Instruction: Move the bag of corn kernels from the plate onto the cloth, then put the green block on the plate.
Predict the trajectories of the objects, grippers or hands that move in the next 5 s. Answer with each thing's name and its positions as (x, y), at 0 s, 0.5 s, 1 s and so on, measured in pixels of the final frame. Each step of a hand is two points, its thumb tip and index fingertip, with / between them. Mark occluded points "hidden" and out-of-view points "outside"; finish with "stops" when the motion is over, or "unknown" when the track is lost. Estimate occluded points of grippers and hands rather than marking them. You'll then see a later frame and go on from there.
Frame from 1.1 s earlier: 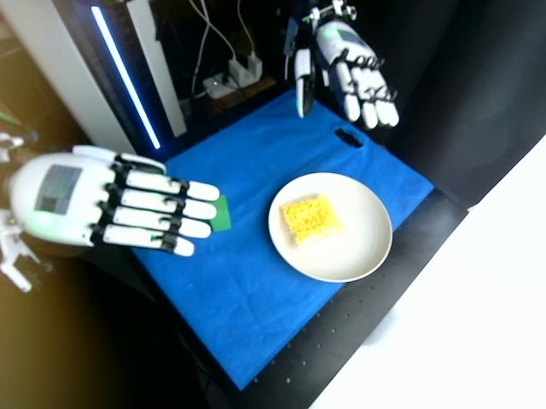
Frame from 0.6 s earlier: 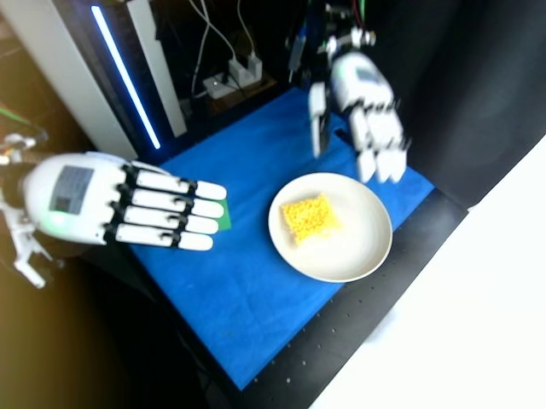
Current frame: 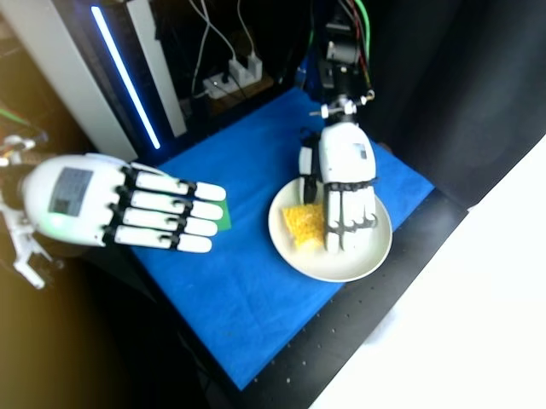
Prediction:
bag of yellow corn kernels: (311, 223) (325, 205) (356, 217) (356, 216) (350, 207) (336, 185) (312, 162) (285, 139) (274, 131) stops
white round plate: (330, 228) (325, 216) stops
left robot hand: (169, 177)/(224, 194) (171, 177)/(224, 194) (171, 179)/(223, 198) (172, 181)/(223, 199) (172, 181)/(224, 199) (172, 181)/(224, 201) (173, 182)/(224, 200) (173, 183)/(224, 200) (181, 186)/(233, 203) (194, 189)/(248, 208) (212, 192)/(266, 211)
right robot hand: (308, 203)/(333, 251) (328, 192)/(336, 222) (325, 160)/(336, 187) (310, 159)/(336, 190) (310, 186)/(343, 226) (314, 187)/(332, 210) (295, 165)/(307, 185) (269, 136)/(280, 160) (268, 119)/(292, 140) (283, 111)/(330, 125) (296, 104)/(361, 113)

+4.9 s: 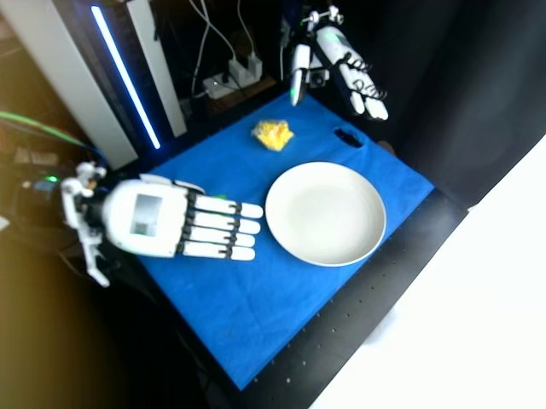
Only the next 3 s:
green block: (218, 213) hidden hidden hidden (325, 229) stops
left robot hand: (204, 193)/(260, 212) (246, 191)/(287, 204) (289, 190)/(313, 196) (316, 189)/(337, 190) (321, 188)/(355, 189) (270, 166)/(312, 170) (204, 140)/(255, 146)
right robot hand: (295, 104)/(360, 112) (299, 106)/(363, 113) (304, 109)/(367, 114) (306, 111)/(368, 116) (306, 112)/(368, 118) (311, 98)/(377, 95) (317, 80)/(388, 65)

